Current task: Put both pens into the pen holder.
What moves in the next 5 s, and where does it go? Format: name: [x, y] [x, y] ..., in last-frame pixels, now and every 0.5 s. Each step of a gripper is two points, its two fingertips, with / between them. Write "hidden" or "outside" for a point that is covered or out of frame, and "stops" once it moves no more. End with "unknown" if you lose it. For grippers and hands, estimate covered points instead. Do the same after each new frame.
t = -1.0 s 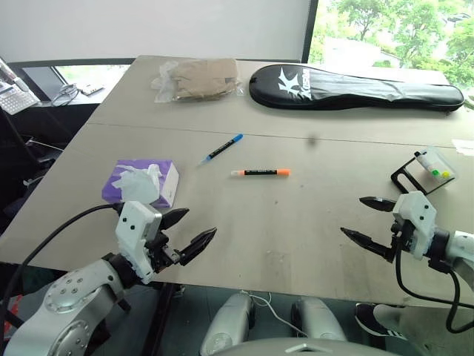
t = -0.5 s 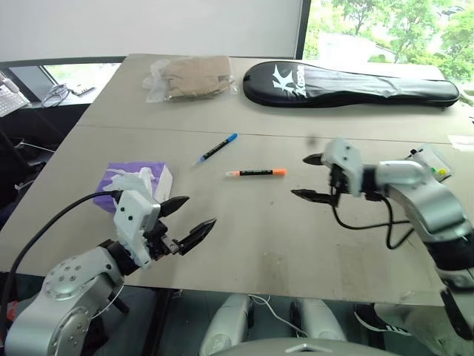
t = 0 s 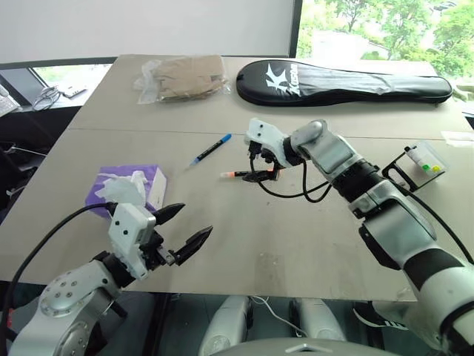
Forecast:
orange and black marker pen: [250, 174] [250, 174] [256, 161] [310, 109] [409, 89] [417, 118] hidden hidden hidden [420, 153] [422, 153]
blue and black marker pen: [209, 150] [209, 150] [207, 150] [208, 149] [201, 151] [208, 149] [208, 149] [234, 157] [260, 169] [287, 180] [358, 152]
left gripper: [185, 204]/[213, 226] [183, 212]/[211, 234] [195, 212]/[223, 236] [231, 196]/[254, 225] [300, 174]/[312, 210] [295, 178]/[306, 213] [221, 128]/[247, 145] [232, 147]/[250, 156] [256, 166]/[266, 173] [280, 185]/[282, 190] [288, 169]/[295, 185]
right gripper: [250, 156]/[241, 178] [241, 162]/[233, 185] [247, 155]/[246, 167] [304, 91]/[299, 96] [407, 69]/[402, 73] [412, 100]/[407, 105] [381, 93]/[351, 122] [327, 136]/[310, 159] [302, 143]/[292, 155] [277, 149]/[273, 151] [348, 120]/[344, 123]

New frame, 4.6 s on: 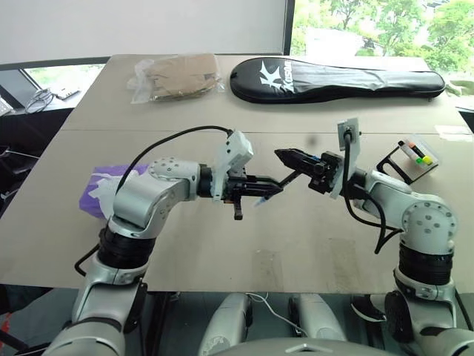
orange and black marker pen: [420, 153] [422, 153] [424, 154] stops
blue and black marker pen: [287, 180] [376, 145] [448, 118] [457, 126] [408, 197] [386, 208] [386, 209] [385, 209] [385, 209] [394, 180] [418, 108]
left gripper: [281, 185]/[284, 190] [290, 165]/[298, 184] [298, 149]/[309, 180] [297, 148]/[308, 180] [296, 150]/[307, 181] [293, 154]/[304, 185] [289, 159]/[301, 189] [289, 160]/[300, 190] [288, 162]/[300, 192] [290, 161]/[303, 190] [300, 154]/[313, 183]
right gripper: [278, 150]/[274, 152] [366, 112]/[362, 115] [436, 85]/[431, 89] [430, 98]/[426, 102] [418, 100]/[414, 103] [404, 148]/[393, 153] [388, 195]/[370, 202] [382, 190]/[367, 197] [375, 185]/[364, 192] [384, 153]/[377, 160] [416, 80]/[411, 85]

